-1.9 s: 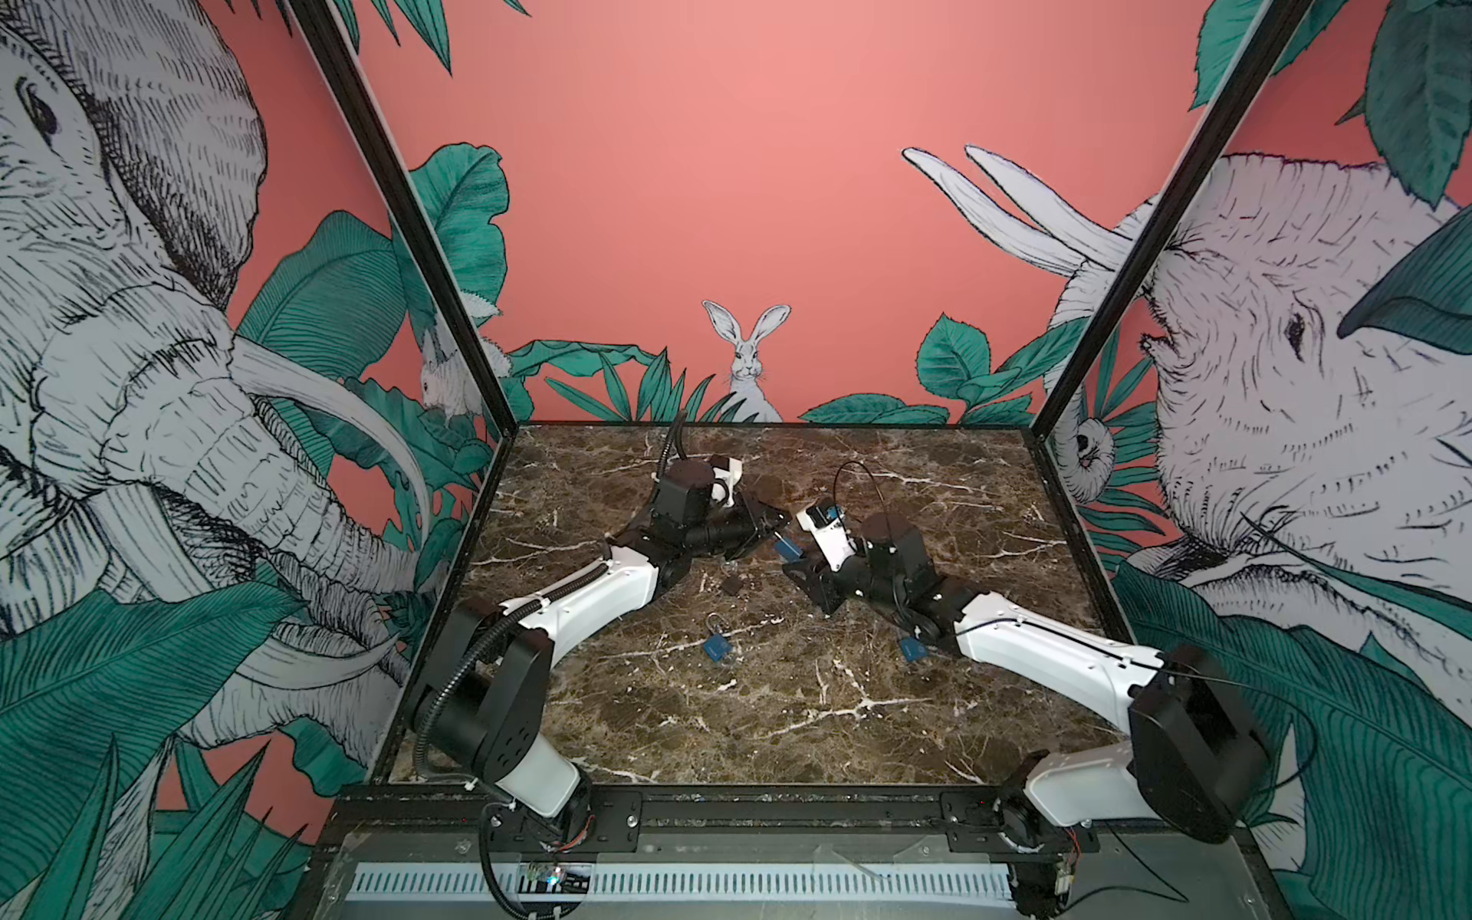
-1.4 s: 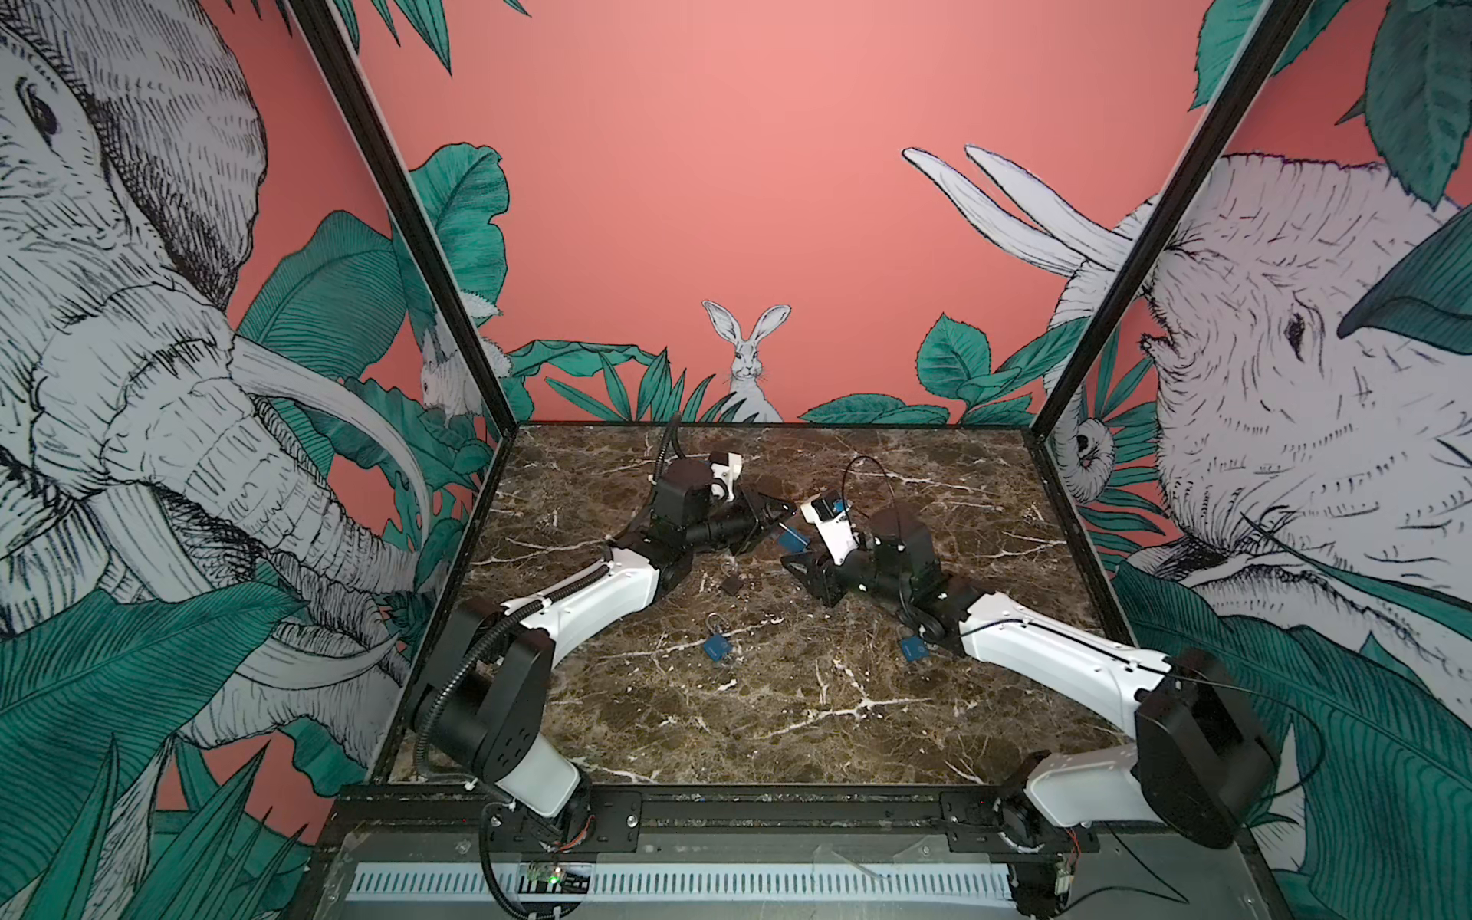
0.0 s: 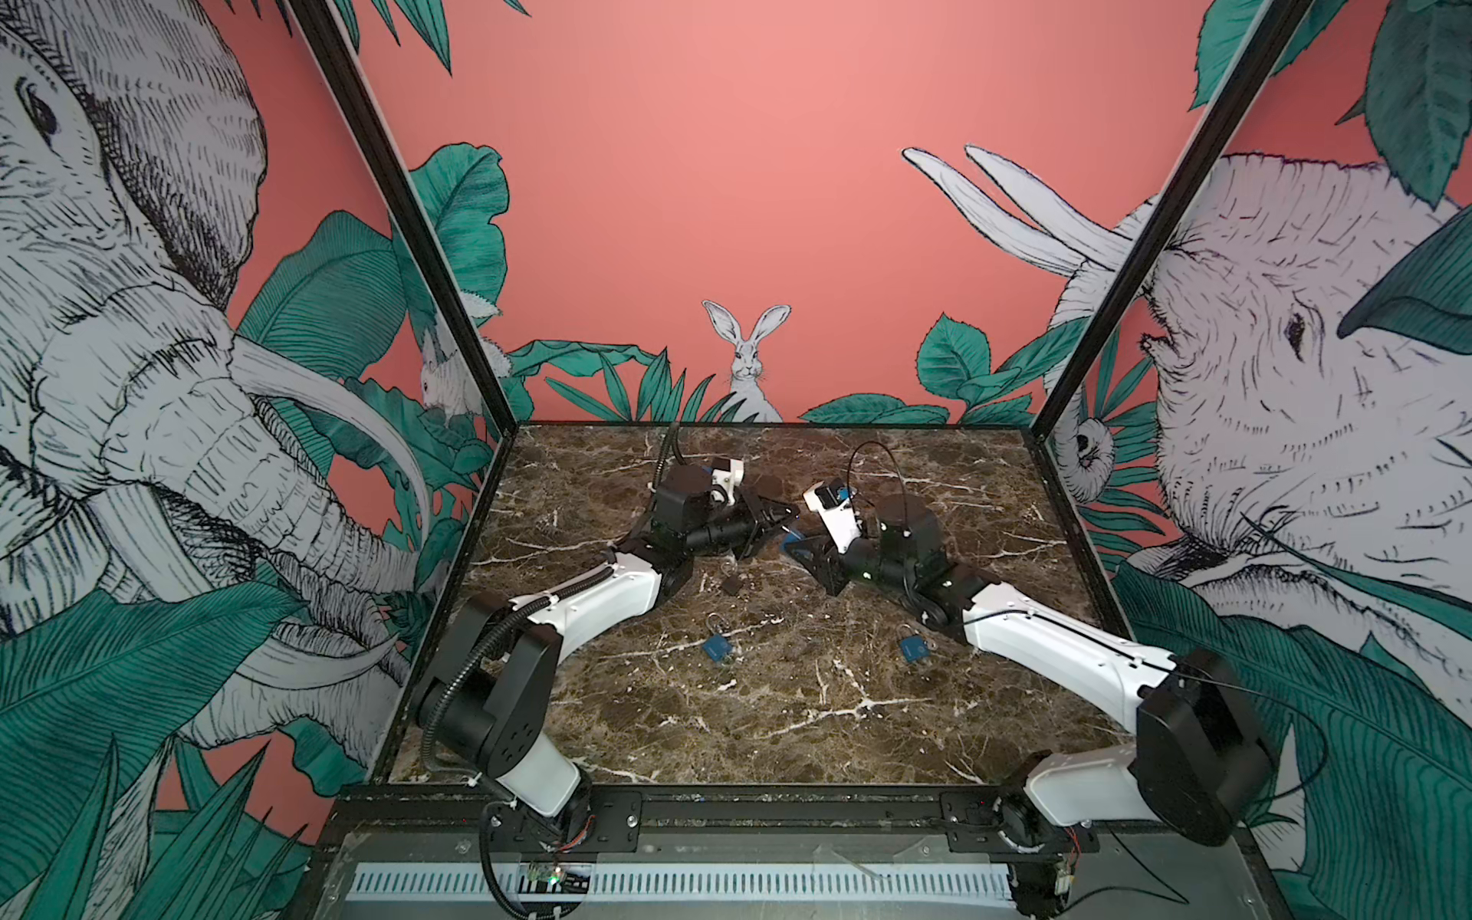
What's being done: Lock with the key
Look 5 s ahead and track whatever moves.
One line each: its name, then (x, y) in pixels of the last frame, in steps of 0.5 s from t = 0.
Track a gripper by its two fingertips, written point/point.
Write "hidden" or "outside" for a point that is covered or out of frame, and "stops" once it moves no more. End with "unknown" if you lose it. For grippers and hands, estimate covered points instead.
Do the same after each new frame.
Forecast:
large blue padlock: (791, 538) (791, 538) (796, 550) (803, 569) (792, 571) stops
robot's left gripper: (795, 510)/(795, 508) (795, 510)/(796, 508) (778, 513)/(786, 499) (758, 513)/(768, 509) (770, 547)/(776, 546) (763, 551)/(767, 551) stops
robot's right gripper: (784, 549)/(791, 542) (786, 549)/(790, 545) (795, 560)/(799, 556) (802, 583)/(806, 580) (789, 582)/(792, 579) stops

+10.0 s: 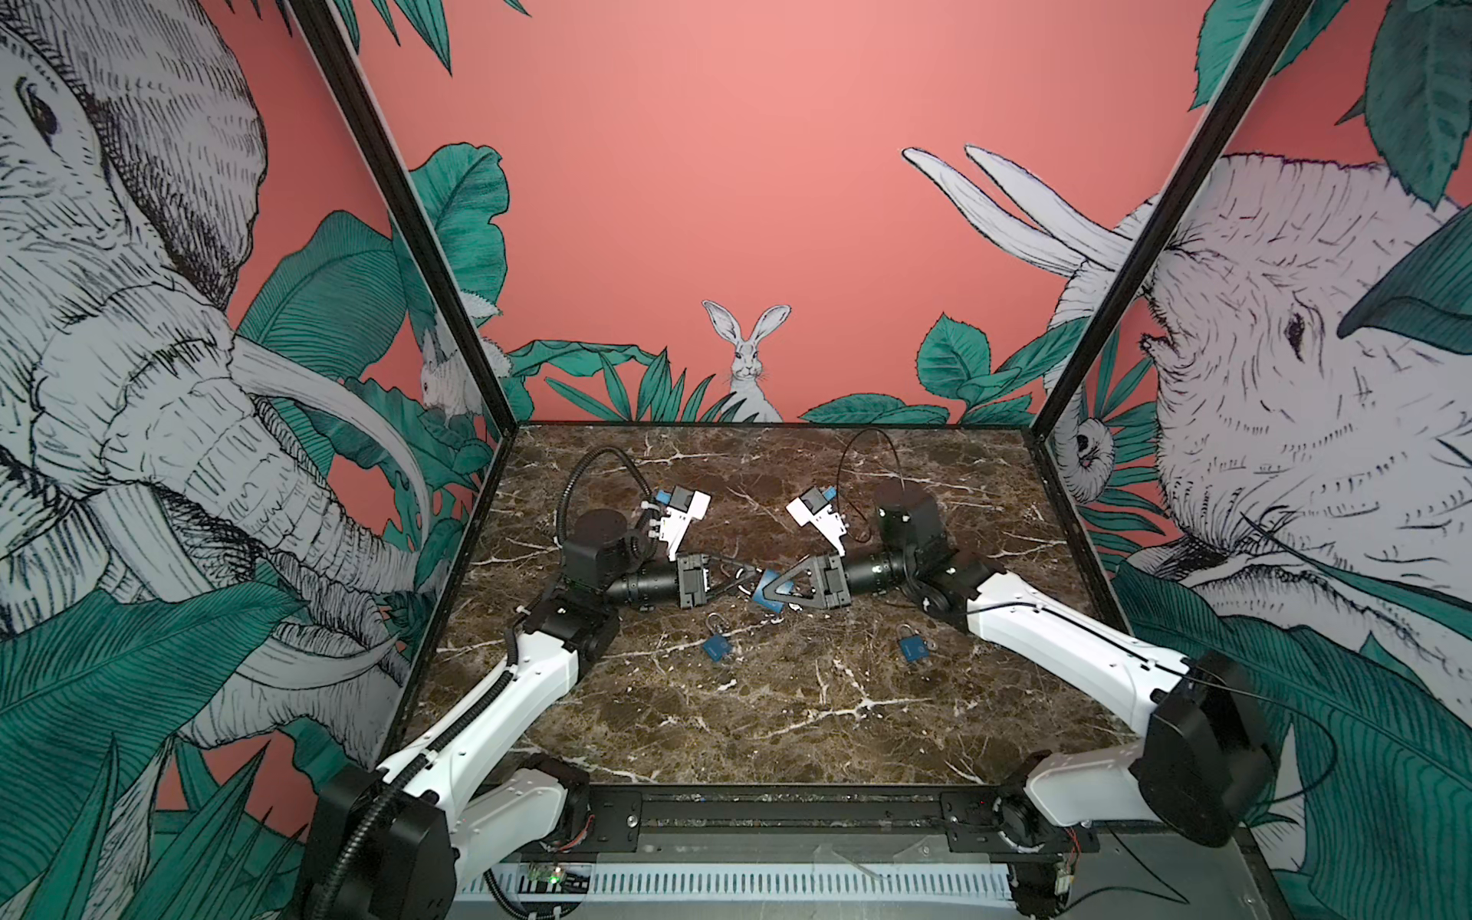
large blue padlock: (766, 589) (766, 591) (766, 584) (766, 577) (766, 570) (766, 562) (764, 555) stops
silver key: (794, 605) (794, 607) (794, 600) (794, 593) (794, 585) (793, 576) (792, 567) stops
robot's left gripper: (751, 570)/(753, 571) (751, 575)/(753, 576) (751, 581)/(752, 581) (750, 568)/(753, 568) (753, 562)/(754, 562) (750, 553)/(751, 553) (746, 546)/(747, 546) stops
robot's right gripper: (767, 593)/(768, 592) (768, 595)/(768, 594) (767, 587)/(768, 586) (766, 581)/(767, 580) (766, 577)/(767, 576) (773, 577)/(776, 575) (785, 571)/(787, 569) (798, 559)/(800, 556) (789, 569)/(791, 566) stops

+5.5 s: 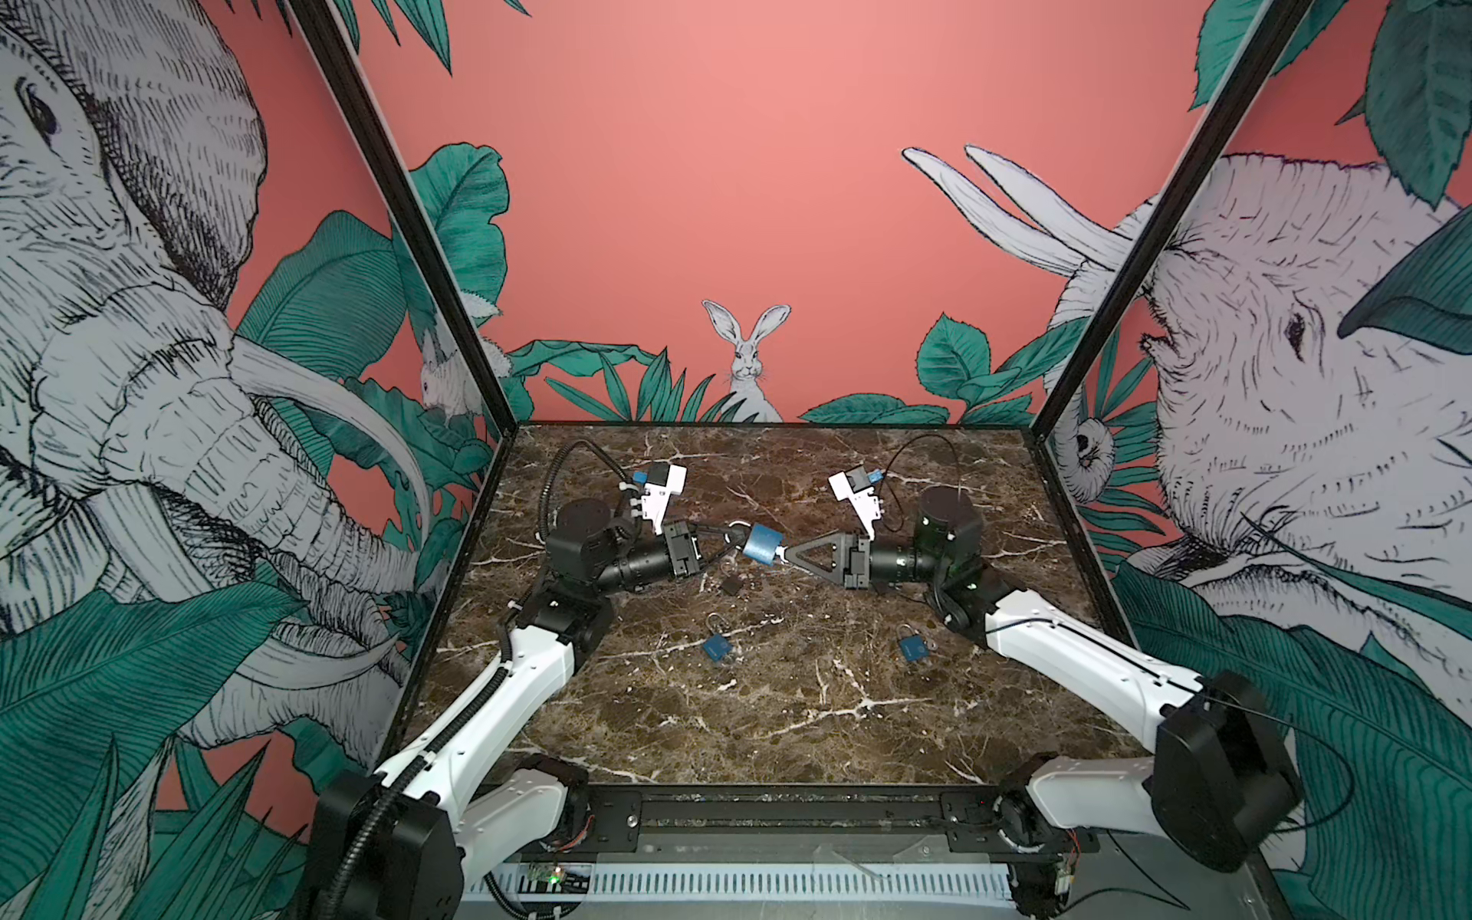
large blue padlock: (757, 543) (737, 521) (751, 545) (805, 598) (856, 623) stops
silver key: (787, 554) (795, 556) (829, 561) (879, 582) (909, 616) hidden hidden hidden hidden hidden hidden
robot's left gripper: (735, 529)/(736, 528) (711, 506)/(712, 505) (725, 532)/(727, 532) (795, 584)/(797, 583) (845, 606)/(847, 606) (842, 616)/(844, 616) (839, 615)/(848, 615) (817, 601)/(828, 600) (794, 575)/(805, 574) (789, 578)/(801, 575) (765, 569)/(777, 567)
robot's right gripper: (789, 558)/(789, 558) (807, 564)/(807, 564) (835, 562)/(835, 562) (887, 588)/(887, 588) (911, 619)/(911, 619) (908, 624)/(908, 624) (899, 618)/(899, 618) (885, 619)/(885, 619) (873, 620)/(873, 620) (867, 621)/(873, 622) (856, 602)/(864, 602)

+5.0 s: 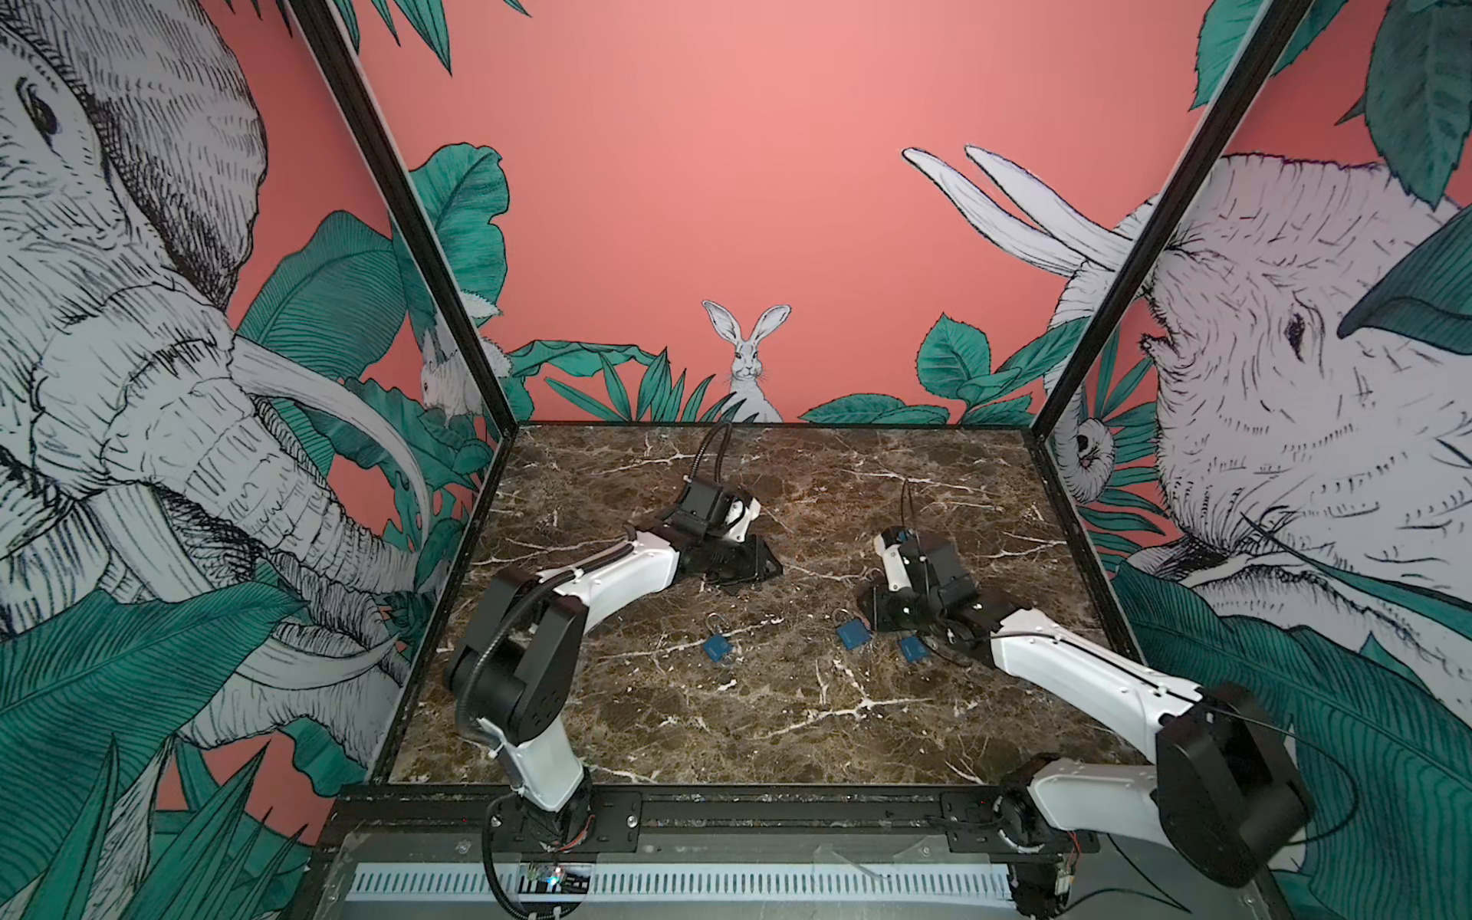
robot's left gripper: (764, 569)/(777, 567) (666, 564)/(679, 557) (631, 569)/(643, 559) (630, 568)/(641, 558) (632, 572)/(642, 561) (630, 570)/(640, 559) (636, 572)/(647, 562) (684, 557)/(697, 550) (743, 550)/(754, 545) (775, 549)/(785, 545) (780, 555)/(789, 551)
robot's right gripper: (855, 602)/(864, 602) (777, 589)/(790, 583) (724, 583)/(739, 572) (722, 594)/(738, 581) (721, 595)/(735, 583) (722, 592)/(732, 583) (733, 596)/(744, 588) (752, 591)/(763, 582) (775, 589)/(787, 580) stops

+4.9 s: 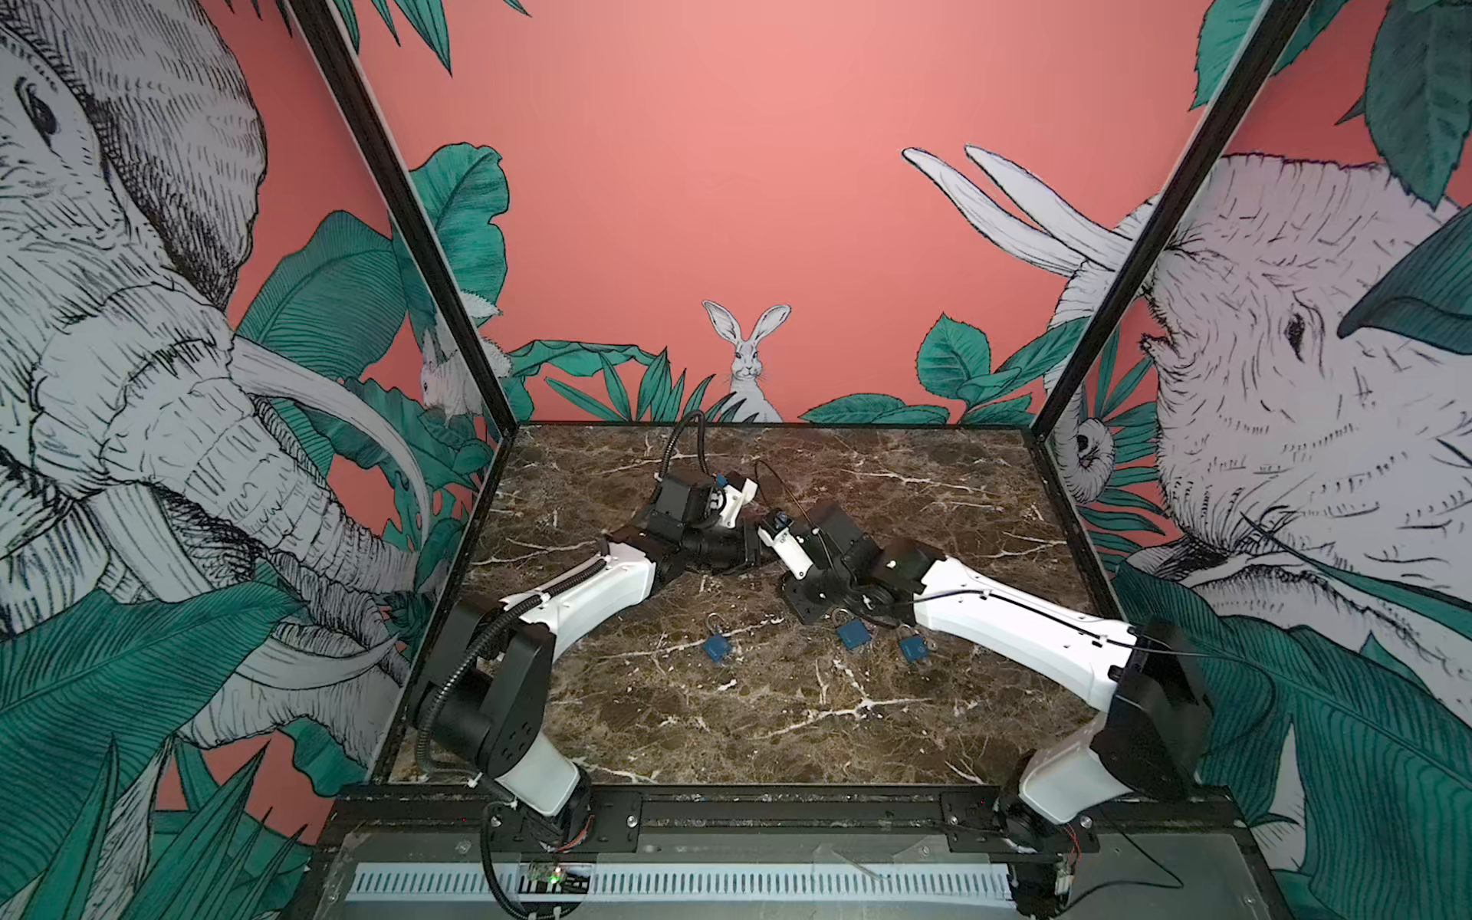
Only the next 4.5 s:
robot's left gripper: (779, 553)/(788, 549) (784, 558)/(790, 556) (787, 558)/(788, 558) (789, 555)/(790, 555) (792, 529)/(793, 528) (798, 519)/(799, 518) (799, 515)/(800, 514) (801, 516)/(802, 515) (803, 515)/(803, 514) (765, 498)/(776, 493)
robot's right gripper: (778, 591)/(789, 582) (777, 592)/(789, 582) (777, 593)/(789, 584) (773, 589)/(796, 572) (821, 570)/(837, 562) (805, 554)/(817, 547) stops

